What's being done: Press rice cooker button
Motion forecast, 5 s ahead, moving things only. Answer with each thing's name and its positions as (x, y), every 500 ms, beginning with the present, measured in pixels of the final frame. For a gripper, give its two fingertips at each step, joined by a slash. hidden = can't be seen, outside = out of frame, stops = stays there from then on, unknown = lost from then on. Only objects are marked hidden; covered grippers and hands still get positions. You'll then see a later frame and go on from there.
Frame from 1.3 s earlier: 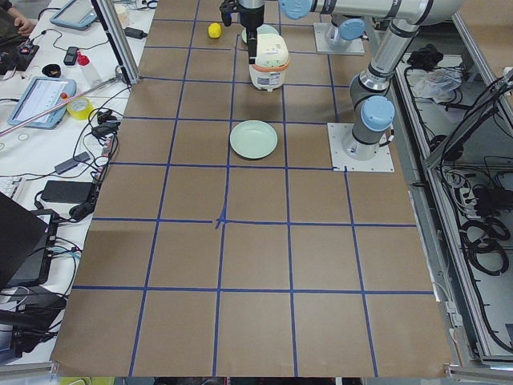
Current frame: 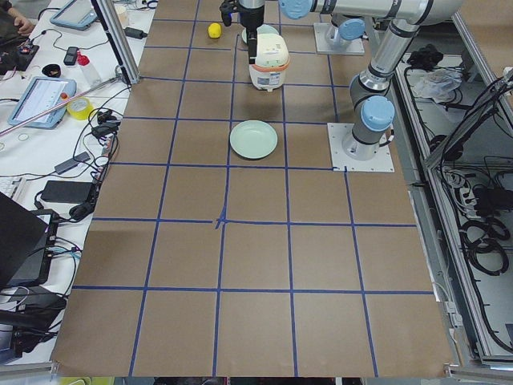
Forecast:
white rice cooker lid: (269, 50) (269, 50) (269, 50) (269, 50) (269, 50) (269, 49) (270, 48) (270, 46) (271, 44) (272, 41) (274, 39)
right black gripper: outside outside outside (260, 19)/(260, 18) (263, 27)/(263, 25) (265, 32)/(265, 30) (264, 32)/(264, 30) (263, 32)/(263, 30) (262, 32)/(262, 30) outside outside

